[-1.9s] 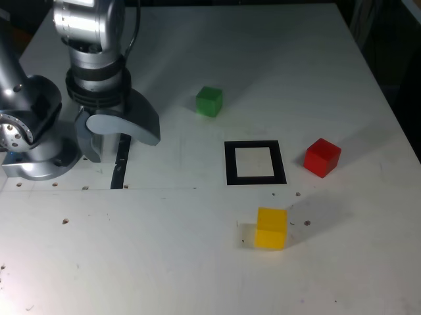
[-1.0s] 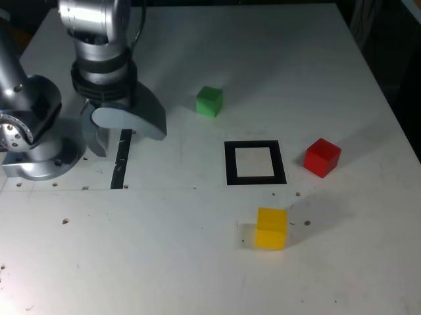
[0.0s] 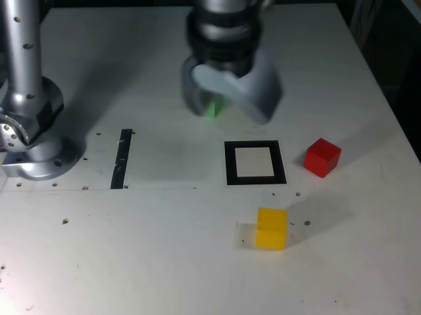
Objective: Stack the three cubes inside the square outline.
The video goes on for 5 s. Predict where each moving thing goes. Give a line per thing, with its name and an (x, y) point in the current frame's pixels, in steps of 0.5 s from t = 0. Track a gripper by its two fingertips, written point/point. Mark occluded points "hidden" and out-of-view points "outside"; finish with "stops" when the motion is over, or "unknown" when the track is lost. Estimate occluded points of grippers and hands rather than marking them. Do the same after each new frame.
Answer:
red cube: (322, 157) (322, 157) (322, 157) (322, 157) (319, 157) (307, 148) (289, 125) (257, 134) (252, 140) (255, 146) (257, 152)
gripper: (272, 131)/(215, 107) (334, 155)/(278, 125) (358, 171)/(305, 143) (333, 178)/(298, 154) (321, 170)/(303, 158) (310, 166)/(299, 158) (289, 133)/(278, 128) (249, 143)/(238, 142) (252, 154)/(241, 153) (260, 162)/(239, 160) (289, 156)/(236, 147)

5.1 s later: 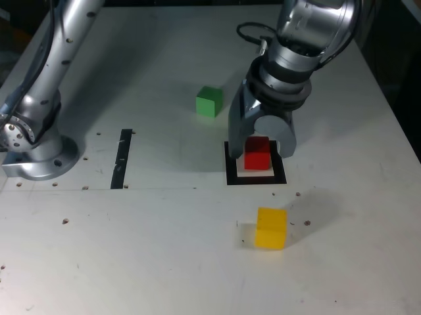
yellow cube: (271, 228) (271, 228) (271, 228) (271, 228) (271, 228) (273, 228) (259, 182) (242, 125) (245, 130) (249, 136) (256, 135)
gripper: (291, 155)/(238, 147) (328, 156)/(264, 145) (310, 230)/(242, 213) (300, 243)/(242, 225) (273, 239)/(245, 231) (266, 239)/(256, 237) (262, 208)/(251, 206) (234, 126)/(226, 124) (243, 146)/(235, 144) (244, 151)/(236, 149) (253, 147)/(244, 146)

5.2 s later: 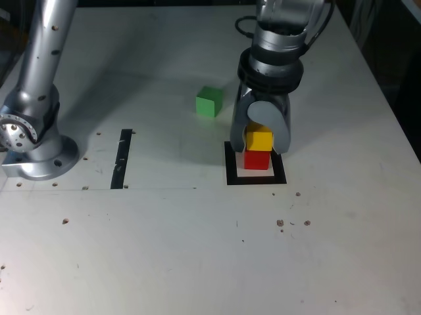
green cube: (209, 102) (209, 102) (209, 102) (209, 102) (209, 102) (209, 102) (208, 99) (206, 95) (205, 91) (215, 92) (229, 94)
gripper: (258, 148)/(248, 146) (292, 154)/(237, 143) (277, 119)/(218, 108) (223, 82)/(169, 76) (235, 97)/(187, 86) (234, 114)/(193, 101) (229, 116)/(205, 110) (220, 112)/(203, 108) (207, 106)/(197, 103) (216, 74)/(205, 72) (226, 95)/(214, 93)

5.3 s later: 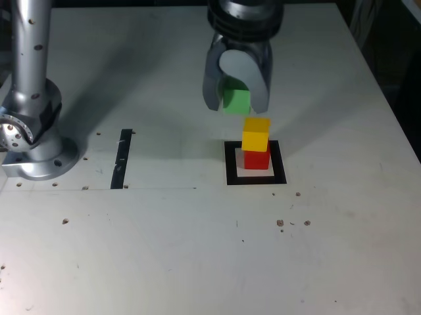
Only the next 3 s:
green cube: (237, 96) (253, 110) (257, 114) stops
gripper: (239, 106)/(227, 104) (253, 120)/(241, 117) (262, 125)/(246, 121) (283, 133)/(245, 123) (289, 133)/(233, 116) (288, 103)/(222, 89) (201, 107)/(136, 91)

